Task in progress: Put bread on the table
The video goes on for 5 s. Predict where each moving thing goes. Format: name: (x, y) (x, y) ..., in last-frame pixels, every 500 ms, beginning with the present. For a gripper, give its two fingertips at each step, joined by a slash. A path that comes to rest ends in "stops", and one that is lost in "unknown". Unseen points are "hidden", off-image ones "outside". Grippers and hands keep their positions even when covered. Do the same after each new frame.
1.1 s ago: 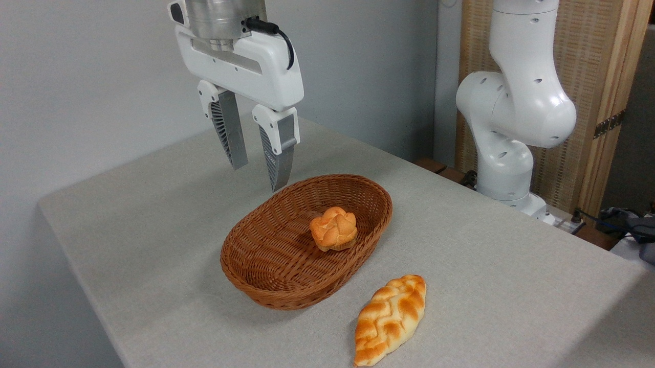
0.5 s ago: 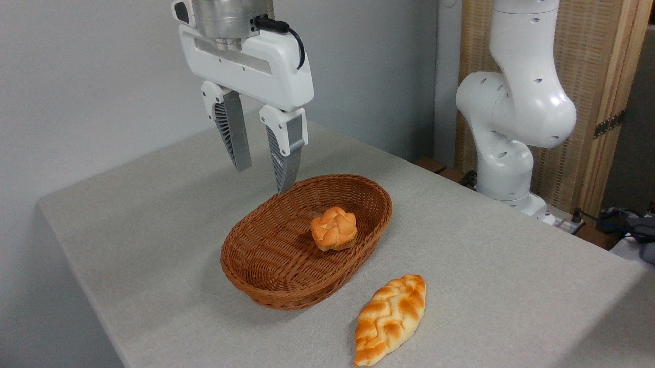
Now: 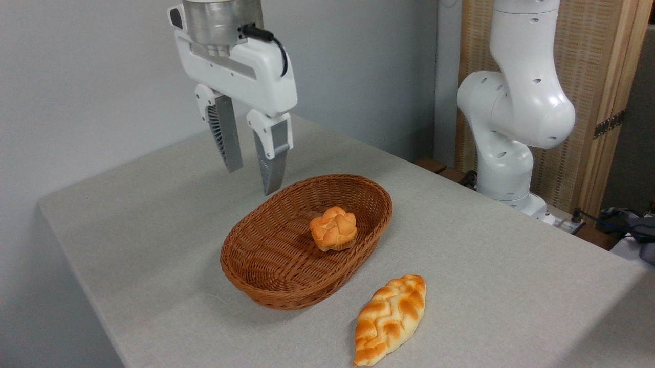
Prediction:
round orange bread roll: (334, 229) (334, 229) (334, 229) (334, 229) (334, 227) (334, 228) (321, 216) (317, 242) (321, 285) (319, 310) (316, 335)
white robot gripper with grey fingers: (233, 170)/(270, 193) (287, 173)/(314, 194) (320, 196)/(339, 219) (327, 217)/(341, 241) (333, 223)/(345, 245) (336, 227)/(344, 242) (322, 217)/(330, 228) (314, 242)/(331, 255) (313, 280)/(340, 298) (306, 294)/(340, 320) (299, 309)/(339, 341)

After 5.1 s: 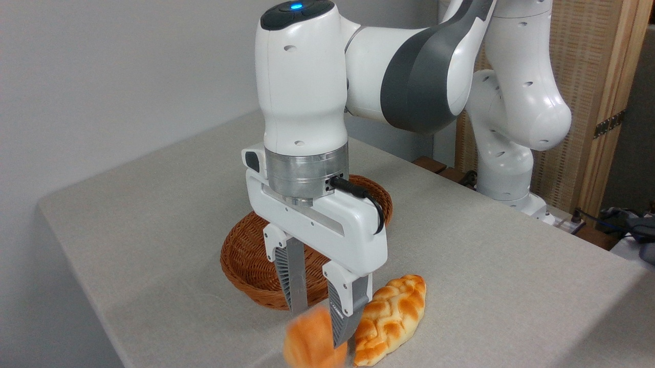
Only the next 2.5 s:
round orange bread roll: (315, 340) (303, 361) stops
white robot gripper with grey fingers: (298, 312)/(339, 346) (292, 306)/(337, 342) (238, 188)/(278, 212) (233, 184)/(271, 207) (227, 180)/(264, 203) (223, 177)/(259, 199)

